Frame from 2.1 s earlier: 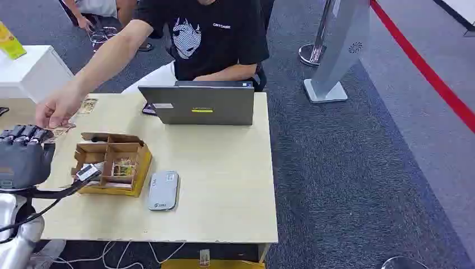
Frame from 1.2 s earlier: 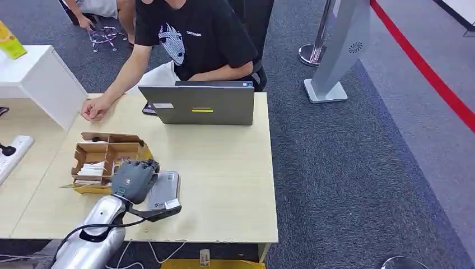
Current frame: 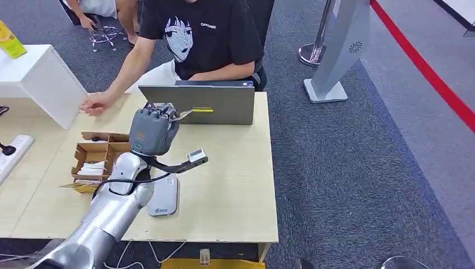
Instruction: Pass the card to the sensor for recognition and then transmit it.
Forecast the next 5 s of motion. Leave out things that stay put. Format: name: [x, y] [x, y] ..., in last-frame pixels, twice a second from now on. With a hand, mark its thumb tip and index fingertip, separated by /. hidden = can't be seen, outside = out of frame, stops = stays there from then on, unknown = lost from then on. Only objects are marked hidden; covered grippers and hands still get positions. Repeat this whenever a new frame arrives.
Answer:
small printed card: [180, 116] [171, 94] [163, 79] [153, 67] [99, 97] [88, 105] stops
left robot hand: [176, 121]/[173, 111] [167, 99]/[161, 89] [165, 93]/[159, 76] [163, 91]/[157, 67] [164, 137]/[161, 101] [134, 163]/[133, 129] [120, 173]/[121, 138] [113, 179]/[115, 144] [105, 185]/[109, 150] [95, 190]/[101, 153] [85, 196]/[93, 157]
person's hand: [85, 107]/[80, 111] [134, 85]/[119, 100] [145, 74]/[134, 86] [152, 64]/[146, 74] [95, 92]/[90, 95] [84, 103]/[76, 106] [101, 103]/[93, 106] [121, 100]/[114, 104] [141, 97]/[135, 102] stops

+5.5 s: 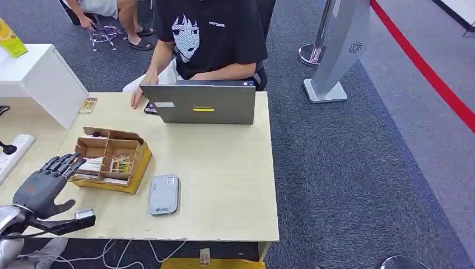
small printed card: [72, 179] [72, 179] [72, 179] [72, 179] [73, 178] [75, 167] [72, 126] [71, 90] [76, 70] [82, 79] [89, 102]
left robot hand: [74, 201]/[84, 160] [66, 195]/[76, 154] [67, 190]/[73, 151] [71, 189]/[76, 155] [74, 184]/[76, 161] [74, 168]/[72, 160] [72, 129]/[71, 121] [73, 99]/[69, 88] [84, 105]/[64, 73] [72, 132]/[42, 102] [50, 166]/[15, 148]
person's hand: [138, 100]/[134, 108] [141, 100]/[136, 106] [142, 100]/[136, 106] [143, 100]/[136, 107] [143, 100]/[136, 107] [134, 98]/[129, 106] [98, 93]/[92, 106] [69, 86]/[64, 102] [68, 68]/[67, 80] [77, 78]/[75, 85] [91, 102]/[83, 105]

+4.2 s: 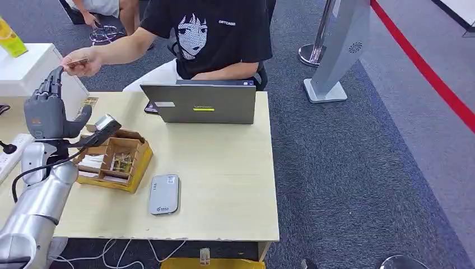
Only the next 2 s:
small printed card: [77, 62] [86, 90] hidden hidden hidden
left robot hand: [89, 107]/[62, 68] [61, 149]/[28, 125] outside outside outside
person's hand: [67, 61]/[68, 71] [84, 90]/[79, 94] [90, 105]/[82, 107] [89, 110]/[80, 113] [91, 112]/[82, 111]

